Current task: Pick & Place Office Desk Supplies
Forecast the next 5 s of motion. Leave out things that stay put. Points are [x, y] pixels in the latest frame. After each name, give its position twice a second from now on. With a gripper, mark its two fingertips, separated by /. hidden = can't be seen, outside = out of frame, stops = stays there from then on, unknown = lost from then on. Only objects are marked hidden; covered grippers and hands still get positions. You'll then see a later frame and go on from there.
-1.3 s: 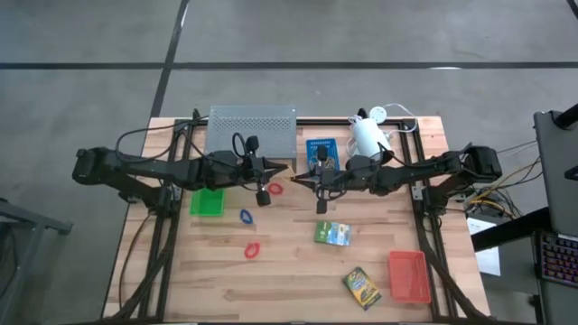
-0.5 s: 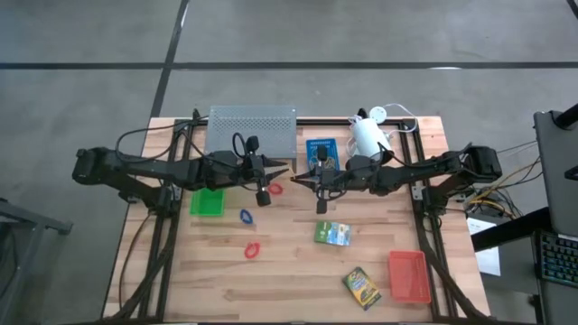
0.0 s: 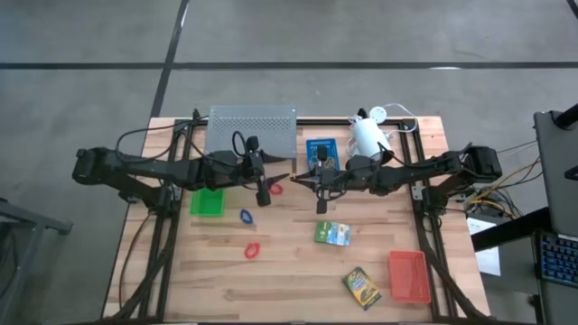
tan rubber band: [292, 177] [301, 170] [310, 163] [317, 156] [316, 153] [318, 155] [319, 159] [325, 159] hidden hidden hidden
robot's right gripper: [291, 179]/[291, 179] [291, 179]/[291, 179] [302, 163]/[302, 163] [319, 153]/[319, 153] [318, 144]/[318, 144] [318, 143]/[318, 143] [322, 154]/[322, 154] [326, 154]/[326, 154] [322, 155]/[322, 155] [325, 157]/[325, 157] [322, 160]/[322, 160]

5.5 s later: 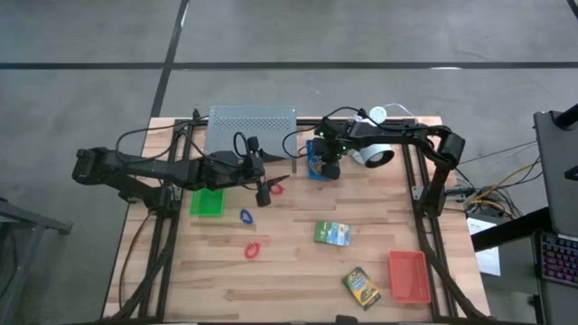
robot's left gripper: [285, 159]/[289, 175] [285, 159]/[289, 175] [285, 159]/[289, 175] [285, 159]/[289, 175] [285, 159]/[289, 175] [285, 159]/[289, 175] [285, 158]/[289, 175] [267, 158]/[271, 174] [264, 166]/[266, 182] [254, 166]/[256, 183] [254, 167]/[256, 183]
robot's right gripper: [321, 160]/[321, 160] [318, 158]/[318, 158] [317, 160]/[318, 156] [317, 162]/[318, 155] [318, 161]/[319, 156] [321, 152]/[321, 148] [330, 154]/[330, 149] [337, 180]/[337, 176] [344, 191]/[343, 188] [345, 207]/[345, 205] [351, 214]/[352, 213]

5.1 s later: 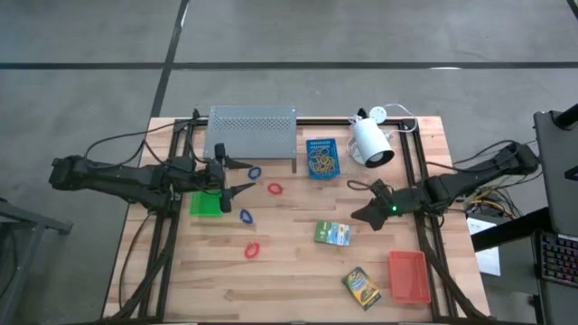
robot's right gripper: [351, 217]/[353, 216] [357, 227]/[359, 226] [355, 229]/[357, 228] [352, 233]/[354, 232] [350, 234]/[352, 233] [348, 235]/[351, 234] [348, 234]/[350, 233] [344, 233]/[347, 232] [340, 232]/[343, 231] [340, 231]/[340, 231] [336, 230]/[336, 230]

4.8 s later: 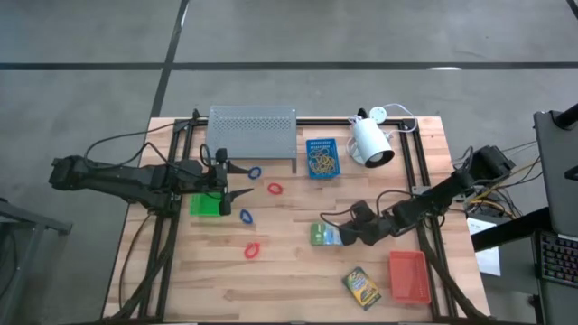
green and blue box: [328, 234] [332, 231] [339, 229] [347, 230] [350, 235] hidden [406, 273] [413, 284] [415, 285] [412, 286] [409, 286]
robot's right gripper: [339, 230]/[339, 230] [333, 230]/[333, 230] [342, 225]/[342, 225] [353, 225]/[353, 225] [367, 229]/[367, 229] [391, 244]/[391, 244] [414, 266]/[414, 266] [423, 282]/[423, 282] [425, 283]/[425, 283] [422, 284]/[422, 284] [418, 286]/[418, 286]

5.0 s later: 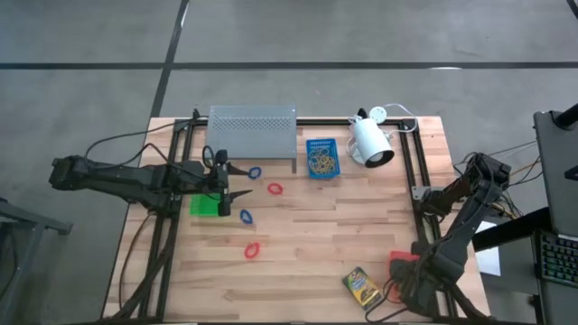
robot's right gripper: [418, 286]/[418, 286] [417, 287]/[417, 287] [413, 285]/[413, 285] [411, 289]/[412, 284] [410, 293]/[412, 287] [404, 286]/[404, 279] [391, 275]/[390, 269] [378, 286]/[377, 280] [376, 300]/[375, 296] [374, 306]/[373, 301] [377, 318]/[376, 312]

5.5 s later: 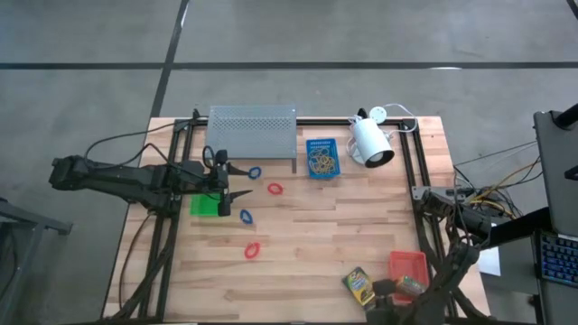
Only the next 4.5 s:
yellow crayon box: [362, 288] [362, 288] [362, 288] [362, 288] [362, 287] [361, 285] [360, 283] [357, 279] [352, 274] [351, 274]
robot's right gripper: [376, 316]/[375, 311] [377, 310]/[375, 305] [375, 306]/[374, 301] [374, 304]/[374, 301] [374, 301]/[374, 301] [374, 301]/[374, 301] [375, 299]/[375, 299] [372, 288]/[372, 288] [367, 273]/[367, 273] [360, 263]/[360, 263]

